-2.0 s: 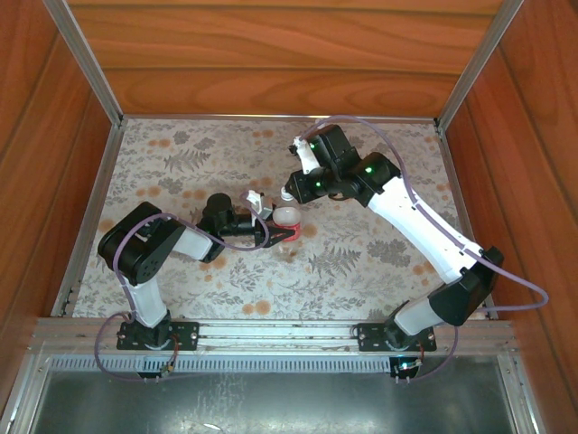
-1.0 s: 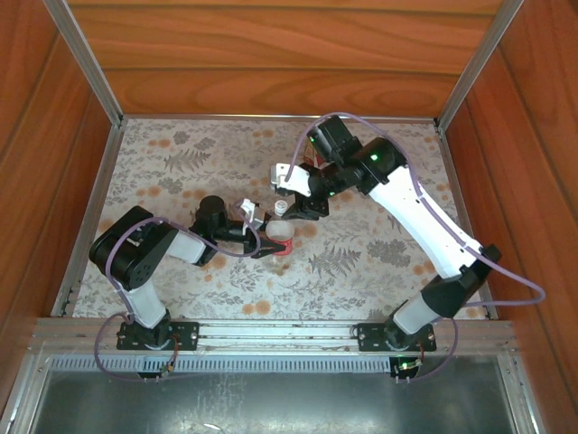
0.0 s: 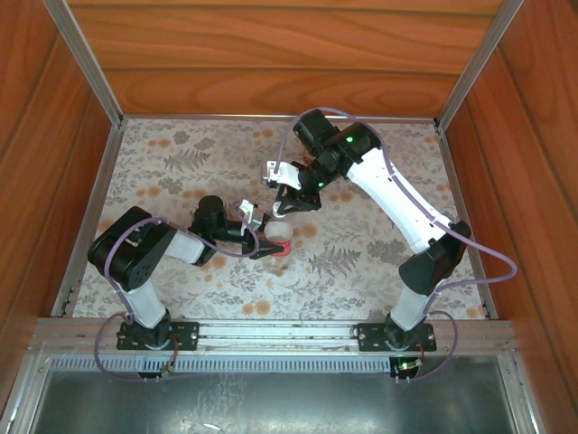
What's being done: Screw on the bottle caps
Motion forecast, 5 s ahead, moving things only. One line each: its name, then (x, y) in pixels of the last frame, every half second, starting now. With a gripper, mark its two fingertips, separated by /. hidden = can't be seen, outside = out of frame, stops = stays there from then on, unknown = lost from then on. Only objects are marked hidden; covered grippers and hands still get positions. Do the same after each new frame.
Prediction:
clear bottle with red label: (278, 242) (278, 242) (280, 240) (280, 236) (281, 229) (282, 228) (280, 227) (278, 233) (274, 240) (271, 243) (270, 244)
white bottle cap: (279, 208) (279, 208) (281, 206) (283, 201) (285, 194) (288, 193) (288, 193) (287, 201) (285, 209) (282, 213) (282, 215)
robot's left gripper: (285, 230)/(283, 249) (285, 230)/(283, 249) (285, 227)/(284, 246) (285, 222)/(287, 240) (284, 215)/(288, 233) (285, 214)/(290, 231) (283, 213)/(289, 231) (283, 217)/(287, 235) (283, 230)/(282, 249) (279, 230)/(278, 250) (278, 232)/(278, 251)
robot's right gripper: (280, 213)/(279, 202) (280, 211)/(280, 202) (281, 211)/(283, 203) (281, 205)/(286, 197) (283, 196)/(291, 192) (285, 192)/(295, 191) (283, 208)/(303, 203) (295, 218)/(310, 199) (294, 223)/(293, 200) (288, 221)/(285, 202) (284, 221)/(282, 206)

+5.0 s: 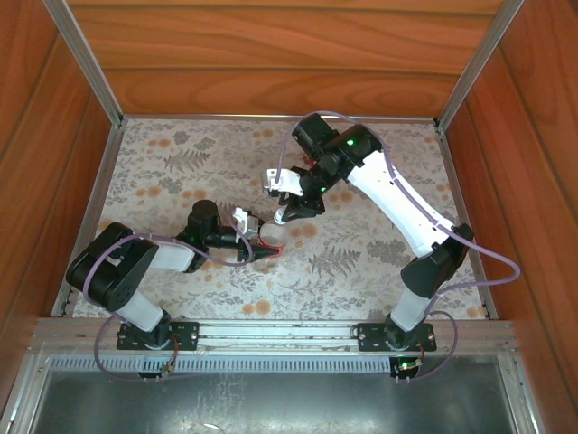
robot's right gripper: (284, 221)/(282, 206) (284, 220)/(283, 210) (283, 219)/(283, 209) (282, 211)/(287, 205) (281, 207)/(297, 202) (283, 205)/(298, 194) (284, 221)/(284, 200) (279, 223)/(276, 207) stops

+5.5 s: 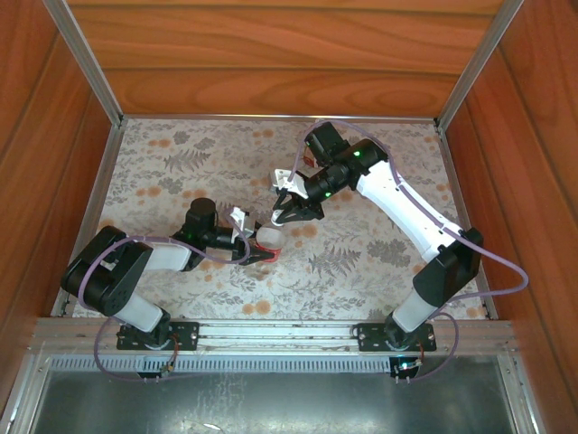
clear bottle with red label: (267, 249) (267, 246) (267, 244) (268, 238) (268, 230) (267, 228) (266, 231) (266, 233) (266, 232) (266, 230) (269, 228)
white bottle cap: (278, 217) (278, 214) (277, 212) (279, 205) (285, 199) (288, 199) (286, 201) (284, 203) (285, 201) stops
robot's left gripper: (275, 237)/(273, 255) (275, 236)/(273, 255) (274, 234)/(273, 251) (272, 223)/(275, 241) (273, 216)/(279, 233) (272, 215)/(279, 231) (274, 222)/(278, 240) (275, 222)/(278, 240) (274, 219)/(278, 237) (274, 218)/(278, 236) (275, 212)/(280, 236)
robot's right gripper: (278, 221)/(276, 211) (277, 221)/(276, 212) (275, 217)/(276, 209) (275, 207)/(281, 201) (283, 197)/(291, 197) (278, 199)/(298, 196) (284, 209)/(301, 190) (275, 208)/(281, 198) stops

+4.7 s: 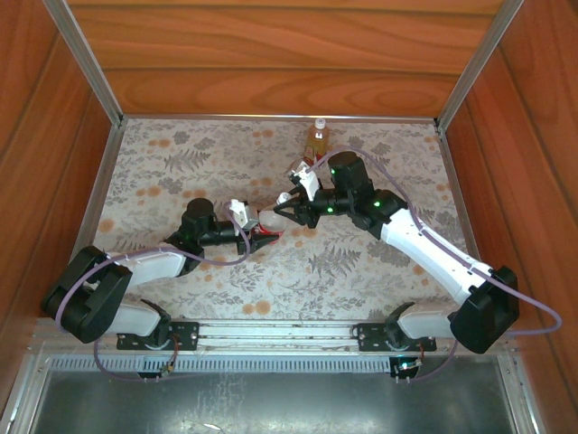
clear bottle with red label: (266, 230) (271, 225) (272, 226) (273, 232) (274, 240) (270, 227) (264, 215) (260, 228) (256, 241) stops
white bottle cap: (284, 199) (287, 196) (287, 196) (286, 203) (286, 212) (287, 199) (289, 192) (290, 216) (288, 235) stops
robot's left gripper: (274, 218)/(278, 236) (280, 210)/(285, 234) (284, 210)/(288, 230) (286, 216)/(287, 235) (288, 227)/(285, 247) (284, 213)/(287, 232) (272, 190)/(284, 205) (272, 217)/(277, 237) (272, 233)/(273, 254) stops
robot's right gripper: (275, 210)/(279, 203) (277, 208)/(281, 199) (278, 209)/(282, 200) (281, 217)/(286, 199) (282, 219)/(284, 206) (282, 205)/(285, 196) (285, 178)/(295, 176) (295, 219)/(299, 191) (295, 239)/(288, 217) (298, 243)/(290, 225) (293, 245)/(286, 229)

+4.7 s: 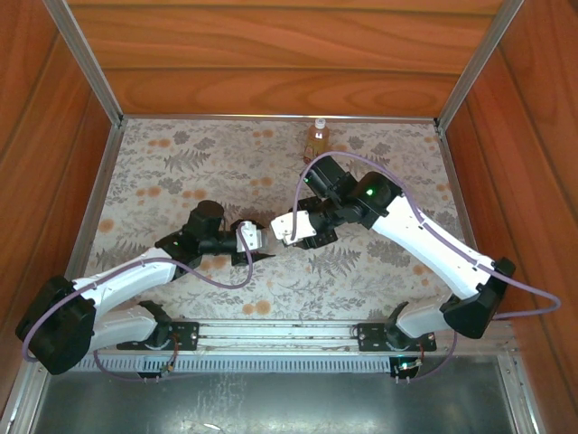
clear bottle with red label: (254, 242) (254, 242) (252, 236) (250, 226) (250, 229) (250, 233) (249, 237) (248, 236) (248, 221) (258, 232) (264, 240)
white bottle cap: (286, 237) (286, 236) (284, 229) (283, 216) (282, 221) (281, 225) (281, 230) (280, 228) (279, 207) (282, 213) (282, 217)
robot's left gripper: (273, 232)/(274, 253) (273, 233)/(274, 254) (271, 232)/(273, 252) (265, 214)/(269, 234) (264, 216)/(268, 236) (267, 227)/(270, 248) (268, 230)/(270, 251) (267, 228)/(269, 249) (257, 203)/(263, 222) (269, 218)/(272, 238) (280, 231)/(277, 251)
robot's right gripper: (295, 245)/(288, 228) (291, 243)/(286, 231) (289, 240)/(286, 229) (280, 218)/(288, 214) (272, 212)/(286, 198) (291, 242)/(286, 218) (287, 242)/(283, 227) (284, 236)/(282, 225) (279, 204)/(286, 202) (282, 197)/(295, 185) (276, 217)/(275, 198)

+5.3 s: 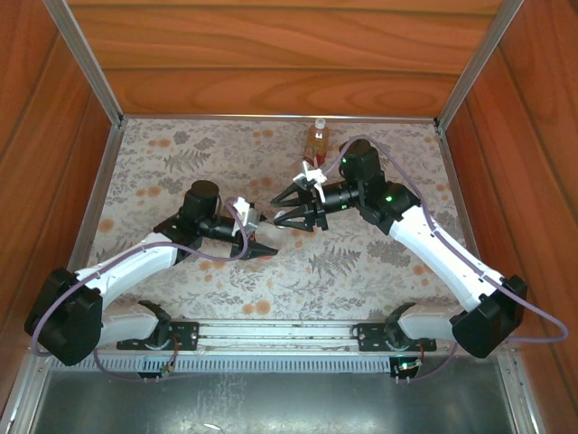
clear bottle with red label: (266, 243) (263, 234) (255, 201) (257, 198) (262, 214) (265, 212) (267, 202) (272, 227) (273, 235) (268, 220) (263, 201)
white bottle cap: (281, 218) (280, 208) (279, 176) (277, 172) (277, 186) (280, 183) (284, 174) (284, 197) (282, 204) (282, 190) (283, 173)
robot's left gripper: (280, 231)/(276, 251) (279, 227)/(277, 248) (257, 183)/(269, 199) (259, 181)/(270, 197) (277, 212)/(278, 232) (274, 188)/(282, 205) (266, 180)/(278, 194) (287, 214)/(287, 234) (287, 225)/(284, 245) (270, 185)/(280, 201) (270, 187)/(280, 204)
robot's right gripper: (275, 222)/(273, 205) (274, 220)/(273, 210) (269, 168)/(275, 165) (266, 170)/(278, 161) (270, 205)/(271, 189) (271, 177)/(275, 170) (275, 165)/(282, 163) (271, 201)/(276, 179) (273, 211)/(274, 201) (273, 165)/(280, 162) (270, 164)/(282, 158)

